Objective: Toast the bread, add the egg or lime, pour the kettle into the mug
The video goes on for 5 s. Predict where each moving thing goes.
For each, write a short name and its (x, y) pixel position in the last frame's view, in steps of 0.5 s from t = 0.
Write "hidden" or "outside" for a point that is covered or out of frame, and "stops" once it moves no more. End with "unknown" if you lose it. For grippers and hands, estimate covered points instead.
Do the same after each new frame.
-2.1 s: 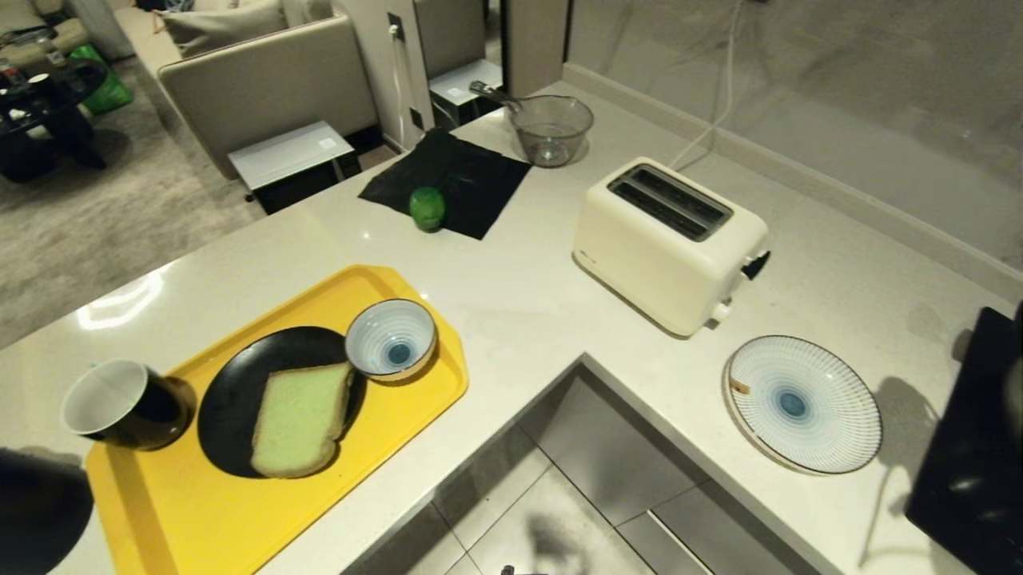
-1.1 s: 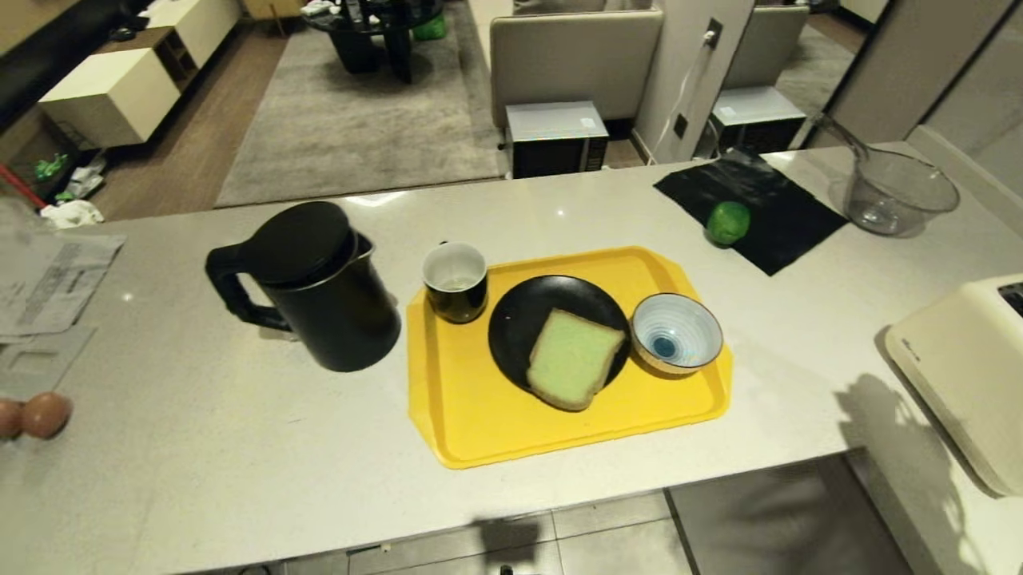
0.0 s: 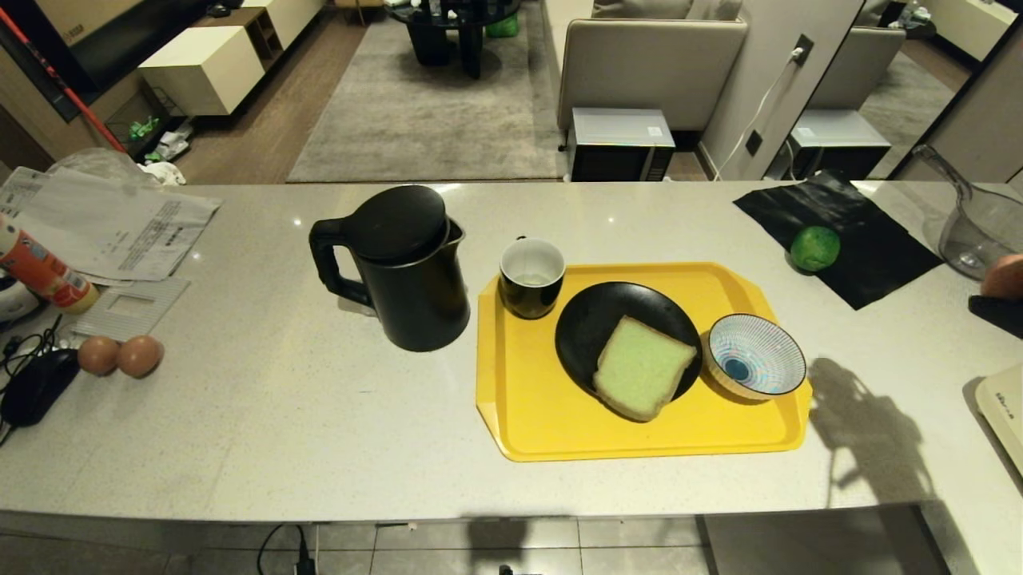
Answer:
brown egg: (1010, 283) (905, 281) (845, 311) (787, 343) (769, 348) (755, 351) (742, 353) stops
robot's right gripper: (1020, 307) (911, 295) (819, 339) (788, 357) (763, 348) (760, 353) (784, 318) (908, 279) outside outside outside

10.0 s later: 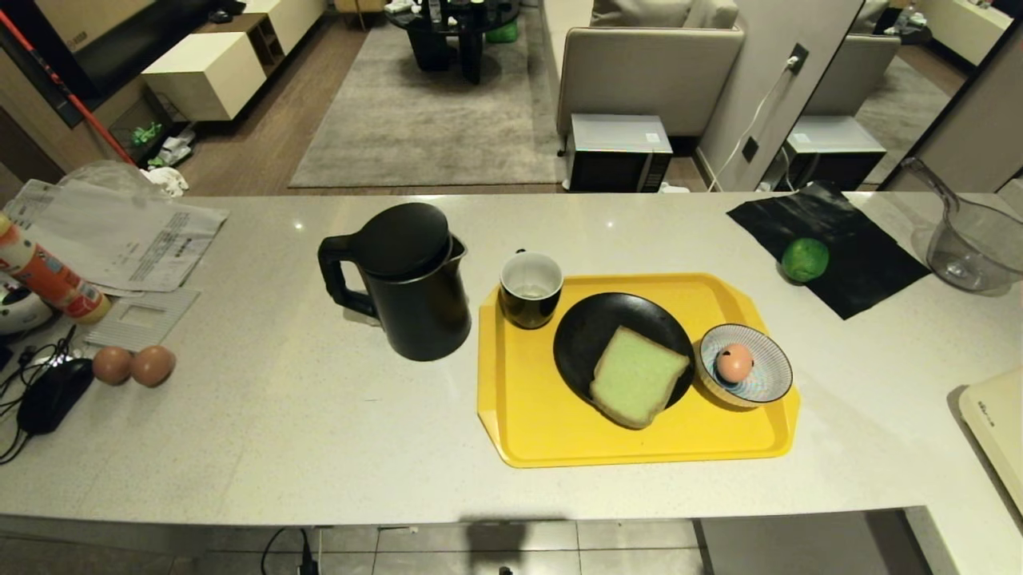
brown egg: (734, 363) (732, 364) (732, 364) (732, 364) (732, 364) (732, 364) (737, 378) (745, 399) stops
black kettle: (403, 281) (404, 284) (404, 284) (404, 284) (404, 284) (404, 284) (402, 296) (398, 314) stops

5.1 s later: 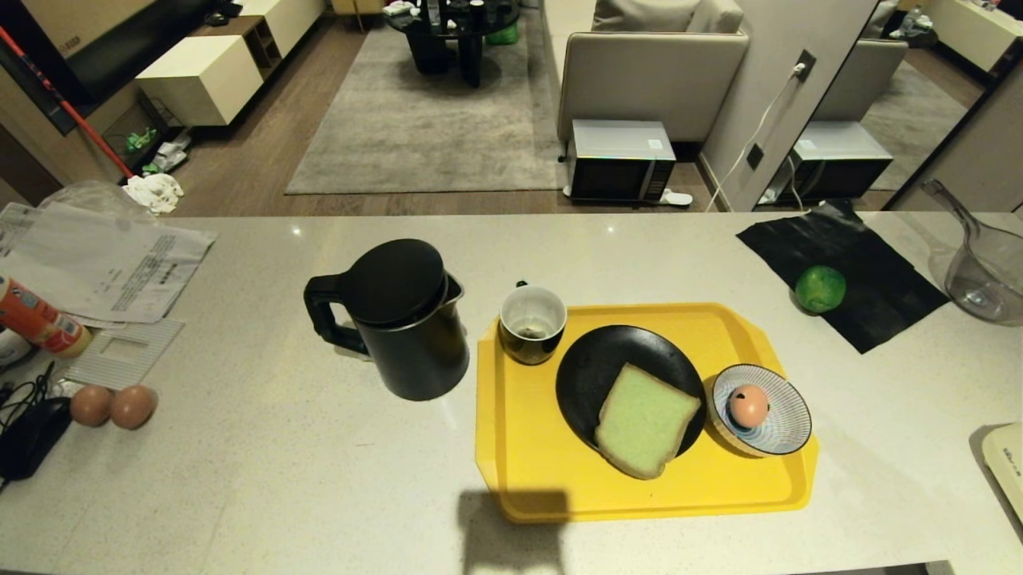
robot's left gripper: outside outside outside outside outside (112, 291) (247, 243) (328, 257) (352, 266) (376, 280) (386, 273)

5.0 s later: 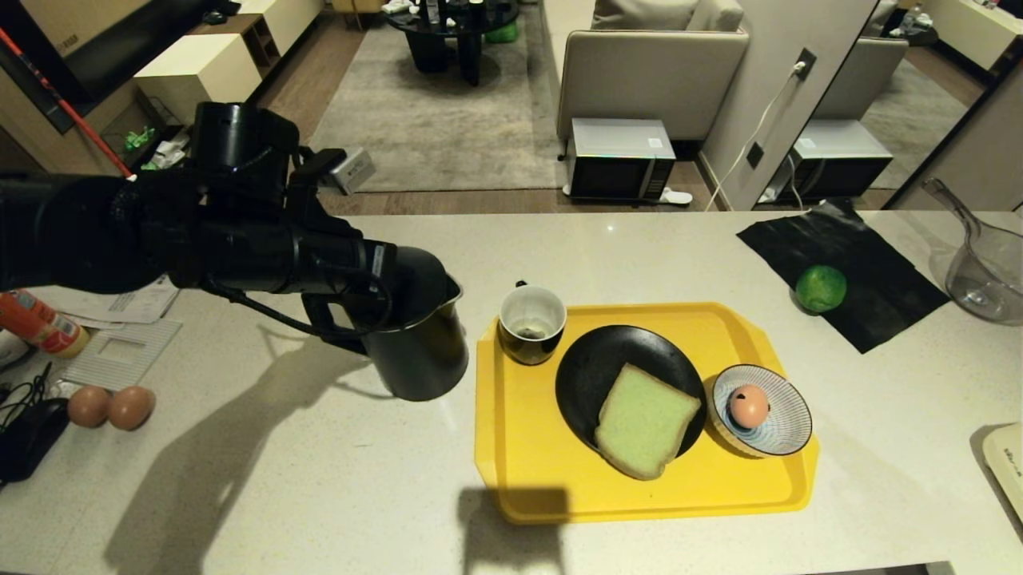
robot's left gripper: (386, 273) (310, 204) (212, 336) (164, 455) (204, 462) (203, 506) (229, 476) (241, 478) (227, 414) (247, 377) (281, 344)

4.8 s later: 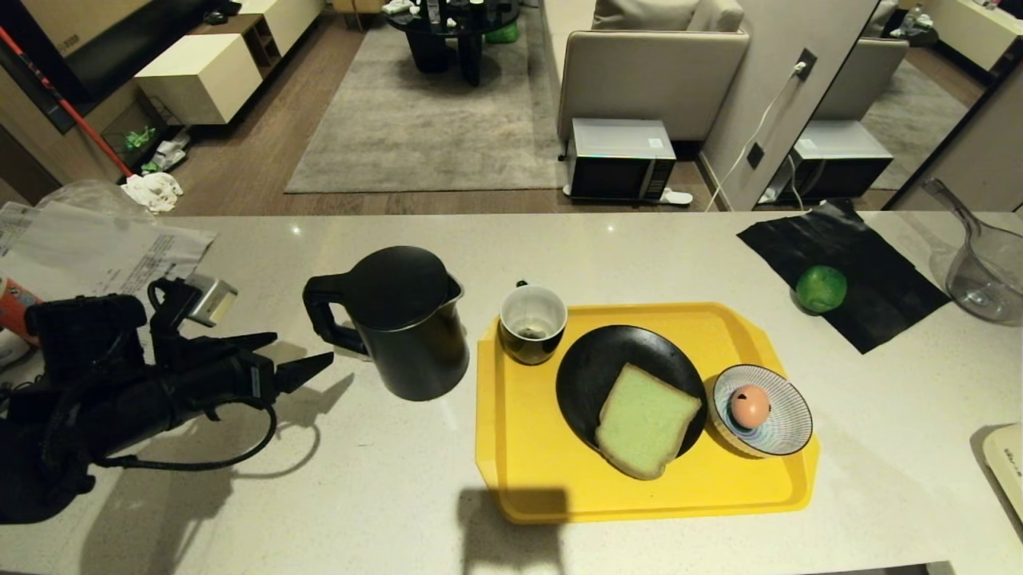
black kettle: (396, 319) (397, 319) (403, 319) (413, 319) (408, 321) (380, 331) (350, 302) (340, 252) (368, 239) (397, 234) (420, 230)
robot's left gripper: (273, 358) (290, 329) (319, 295) (343, 294) (347, 299) (313, 292) (277, 256) (264, 205) (290, 174) (345, 168) (375, 160)

